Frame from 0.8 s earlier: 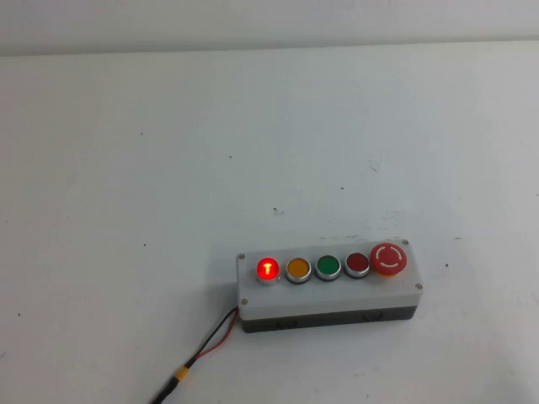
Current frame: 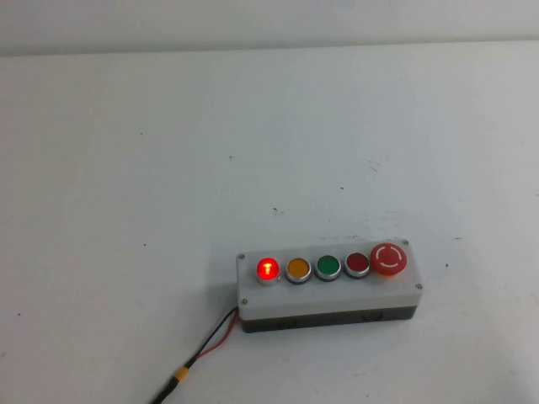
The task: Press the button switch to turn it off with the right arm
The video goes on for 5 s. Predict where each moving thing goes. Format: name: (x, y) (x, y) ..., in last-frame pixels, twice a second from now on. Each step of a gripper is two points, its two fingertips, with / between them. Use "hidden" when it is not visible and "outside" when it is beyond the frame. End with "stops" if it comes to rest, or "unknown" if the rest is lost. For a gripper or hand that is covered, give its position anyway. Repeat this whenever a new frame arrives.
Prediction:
robot's right gripper: outside outside outside outside outside outside (359, 237)/(359, 237) (271, 254)/(271, 254) (265, 256)/(265, 256) (271, 267)/(271, 266) (268, 275)/(268, 275)

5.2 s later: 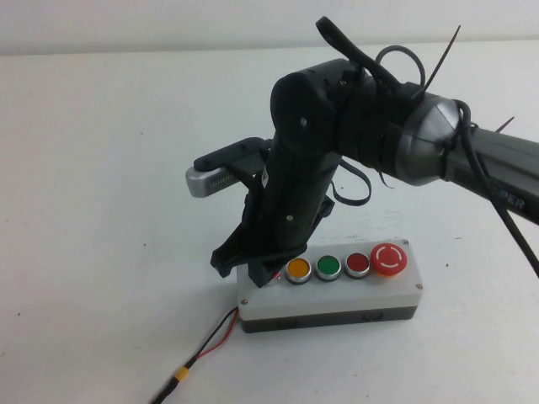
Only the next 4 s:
robot's right gripper: (263, 278)/(263, 278) (337, 249)/(337, 249) outside outside outside outside outside outside outside

